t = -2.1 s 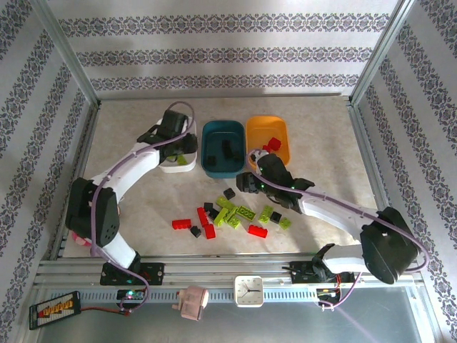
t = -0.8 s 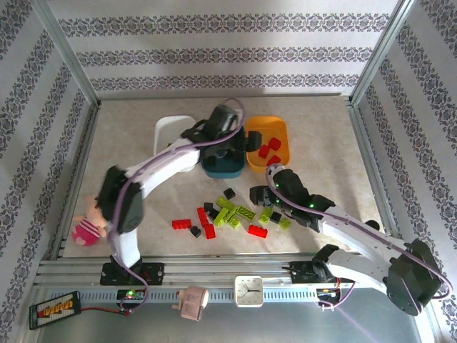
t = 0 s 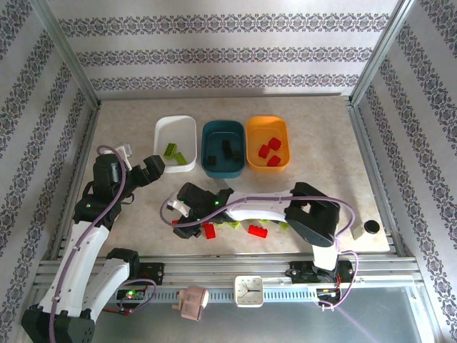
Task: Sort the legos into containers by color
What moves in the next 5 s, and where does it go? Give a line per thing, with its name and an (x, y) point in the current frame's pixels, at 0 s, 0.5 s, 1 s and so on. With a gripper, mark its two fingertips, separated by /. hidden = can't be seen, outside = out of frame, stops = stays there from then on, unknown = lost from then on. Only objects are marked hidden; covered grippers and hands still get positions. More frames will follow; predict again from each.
long red lego brick: (181, 224) (179, 220) (191, 201) (244, 139) hidden hidden hidden (264, 158) stops
robot's left gripper: (138, 170)/(160, 161) (139, 176)/(160, 166) (132, 176)/(154, 167) (139, 184)/(159, 174) (147, 186)/(165, 176) (179, 204)/(198, 204) (185, 228)/(202, 233) (189, 227)/(202, 232) (196, 214)/(204, 216) (212, 156)/(220, 156) (213, 149)/(228, 150)
robot's right gripper: (178, 229)/(186, 216) (180, 229)/(183, 221) (177, 215)/(179, 211) (255, 143)/(259, 143) (264, 148)/(277, 151) (251, 161)/(265, 162) (252, 167)/(267, 168) (253, 167)/(268, 168) (256, 167)/(270, 168) (259, 175)/(273, 176) (260, 178)/(274, 179)

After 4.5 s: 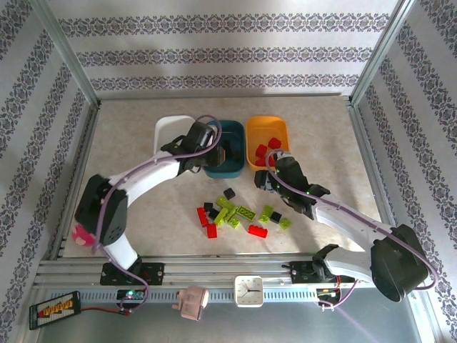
long red lego brick: (202, 217) (202, 217) (202, 217) (202, 217) (202, 217) hidden hidden (209, 180) (250, 147) (269, 143) (271, 151)
robot's left gripper: (213, 156)/(220, 156) (213, 149)/(228, 150) (202, 164)/(222, 164) (192, 207)/(208, 208) (196, 215)/(209, 216) (191, 215)/(196, 216) (189, 215)/(198, 216) (198, 201)/(203, 201) (247, 150)/(252, 150) (265, 133)/(271, 133) (251, 134)/(263, 135)
robot's right gripper: (259, 175)/(273, 176) (260, 178)/(274, 179) (257, 180)/(272, 181) (254, 187)/(268, 187) (254, 187)/(268, 187) (254, 186)/(269, 186) (256, 184)/(271, 183) (260, 182)/(274, 182) (263, 183)/(277, 183) (263, 184)/(277, 184) (259, 188)/(274, 188)

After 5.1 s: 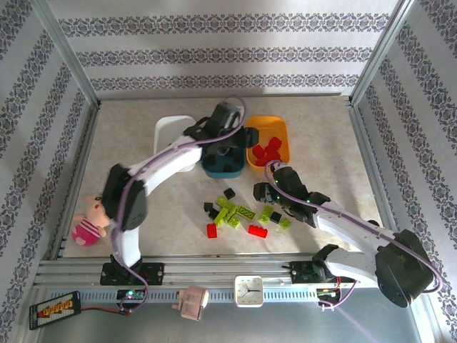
small black lego brick: (229, 193) hidden hidden hidden hidden (224, 159) stops
robot's left gripper: (244, 136)/(256, 137) (185, 180)/(207, 181) (176, 192)/(197, 192) (173, 195)/(194, 194) (170, 196)/(192, 194) (169, 197)/(191, 196) (182, 204)/(202, 206) (204, 226)/(220, 234) (207, 227)/(215, 230) (211, 189)/(219, 191) (255, 139)/(262, 140)
robot's right gripper: (257, 188)/(272, 189) (230, 195)/(245, 191) (229, 193)/(241, 191) (237, 192)/(247, 191) (222, 167)/(228, 165) (216, 150)/(225, 149) (217, 148)/(231, 147) (230, 162)/(244, 160) (235, 161)/(249, 160) (251, 175)/(265, 175) (260, 189)/(274, 189)

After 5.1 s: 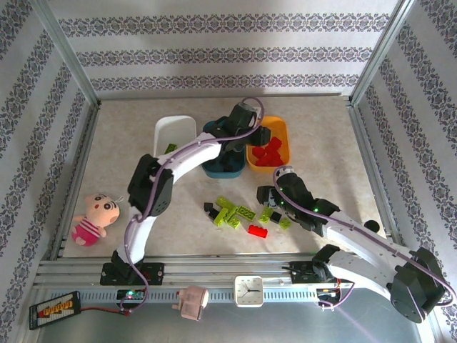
long red lego brick: (258, 231) (258, 231) (258, 231) (258, 231) (258, 231) hidden (253, 235) hidden hidden hidden (262, 139)
robot's left gripper: (260, 135)/(267, 136) (262, 132)/(276, 133) (242, 137)/(259, 137) (198, 184)/(216, 185) (182, 190)/(201, 191) (177, 192)/(196, 193) (175, 194)/(195, 194) (173, 195)/(194, 195) (173, 195)/(194, 195) (173, 196)/(194, 196) (191, 209)/(207, 211)
robot's right gripper: (260, 190)/(275, 190) (256, 196)/(270, 196) (253, 206)/(267, 205) (250, 228)/(263, 224) (247, 229)/(256, 226) (236, 237)/(249, 229) (243, 239)/(254, 230) (239, 229)/(243, 226) (262, 154)/(266, 154) (256, 143)/(267, 144) (254, 151)/(267, 152)

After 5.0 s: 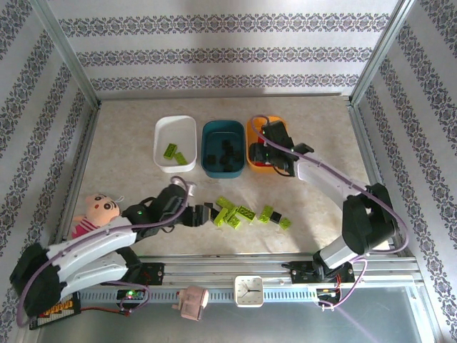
lime green lego brick: (221, 217) hidden hidden hidden (189, 158) hidden hidden hidden (190, 145) stops
robot's left gripper: (192, 209)/(207, 212) (208, 221)/(221, 228) (217, 217)/(224, 221) (216, 209)/(221, 211) (185, 158)/(191, 158) (184, 144)/(188, 143) (182, 141)/(194, 138) (175, 174)/(196, 171) (150, 193)/(172, 189) (148, 198)/(170, 193) (151, 200)/(172, 195)
robot's right gripper: (254, 152)/(267, 152) (258, 168)/(271, 169) (259, 168)/(273, 169) (262, 168)/(275, 169) (264, 173)/(277, 175) (261, 182)/(274, 183) (257, 192)/(270, 191) (229, 206)/(242, 200) (200, 204)/(211, 196) (201, 207)/(205, 204) (201, 175)/(205, 173)

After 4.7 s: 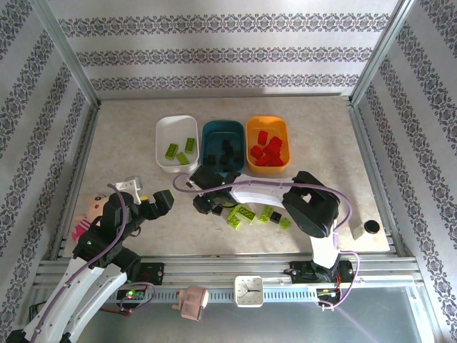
small black lego brick: (217, 209) (217, 209) (217, 209) (217, 209) hidden hidden hidden hidden hidden hidden (218, 151)
robot's left gripper: (148, 198)/(170, 193) (152, 201)/(173, 196) (158, 201)/(179, 197) (187, 209)/(206, 211) (207, 206)/(222, 212) (213, 207)/(220, 211) (210, 168)/(218, 169) (222, 144)/(229, 145) (218, 145)/(233, 147) (186, 163)/(206, 163) (170, 189)/(192, 187)
robot's right gripper: (199, 206)/(203, 203) (213, 154)/(218, 153) (211, 152)/(222, 150) (221, 155)/(234, 153) (239, 170)/(253, 168) (243, 169)/(257, 168) (248, 178)/(262, 177) (252, 188)/(266, 187) (250, 200)/(264, 198) (225, 205)/(238, 199) (221, 203)/(230, 198)

